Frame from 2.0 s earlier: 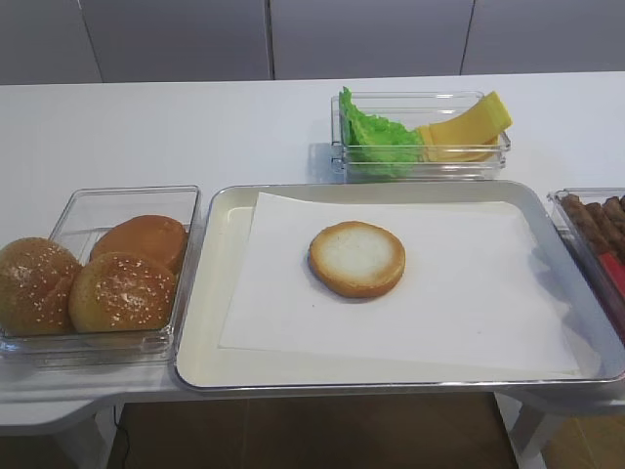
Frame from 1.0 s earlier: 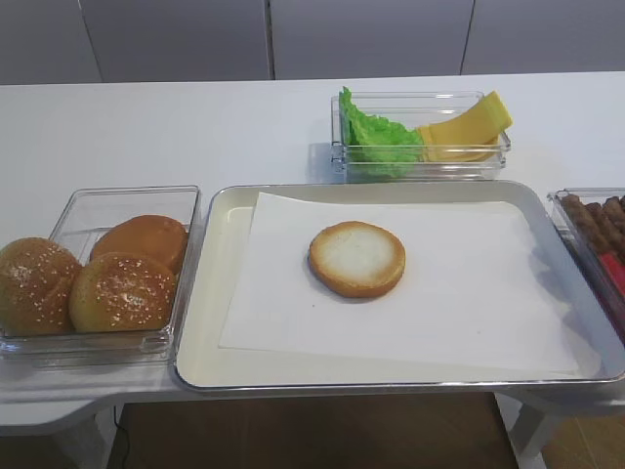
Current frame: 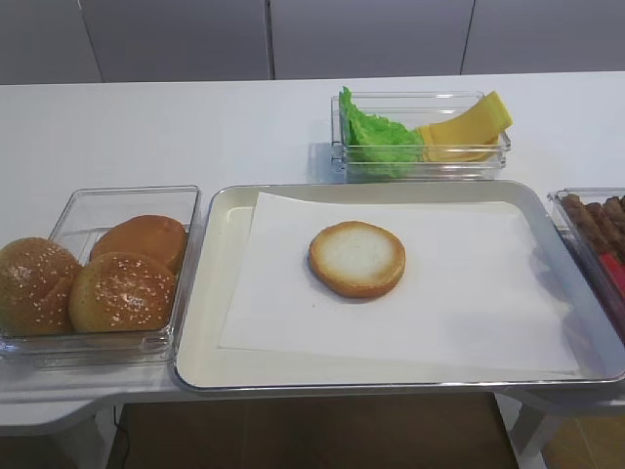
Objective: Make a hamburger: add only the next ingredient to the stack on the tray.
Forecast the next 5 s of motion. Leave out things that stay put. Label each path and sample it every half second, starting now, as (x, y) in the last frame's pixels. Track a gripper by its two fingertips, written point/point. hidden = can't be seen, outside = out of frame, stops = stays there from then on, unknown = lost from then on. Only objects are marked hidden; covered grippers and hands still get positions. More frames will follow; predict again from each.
green lettuce leaf: (377, 135) (377, 135) (377, 135) (377, 135) (377, 135) (377, 135) (375, 132) (368, 124) (371, 62) (400, 89) (400, 143)
robot's right gripper: outside outside outside/(542, 12) (378, 43)/(413, 53) (333, 86)/(363, 95) (340, 100)/(354, 104) (347, 102)/(347, 102) (352, 83)/(352, 83) (369, 10)/(369, 10) (397, 23)/(398, 24) (381, 161)/(382, 161)

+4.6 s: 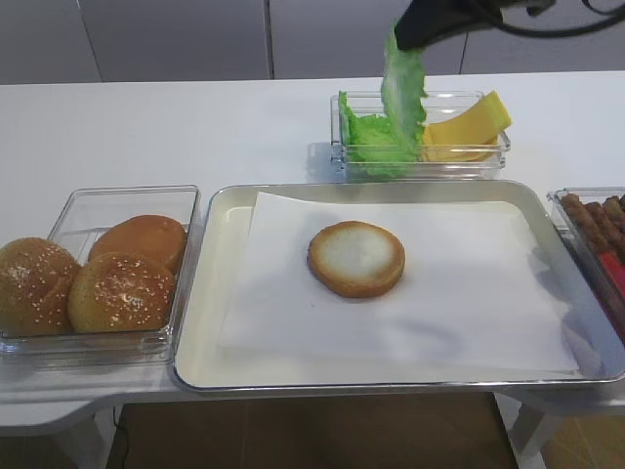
green lettuce leaf: (403, 92) (399, 149) (395, 207) (417, 198) (407, 221) (393, 237) (385, 245) (376, 250) (364, 254) stops
robot's right gripper: (401, 45)/(402, 45) (382, 165)/(383, 165) (405, 162)/(406, 162) (418, 154)/(419, 154) (407, 183)/(408, 183) (366, 199)/(366, 199) (352, 215)/(353, 215) (336, 218)/(369, 220) (379, 202)/(429, 200) (583, 150)/outside outside

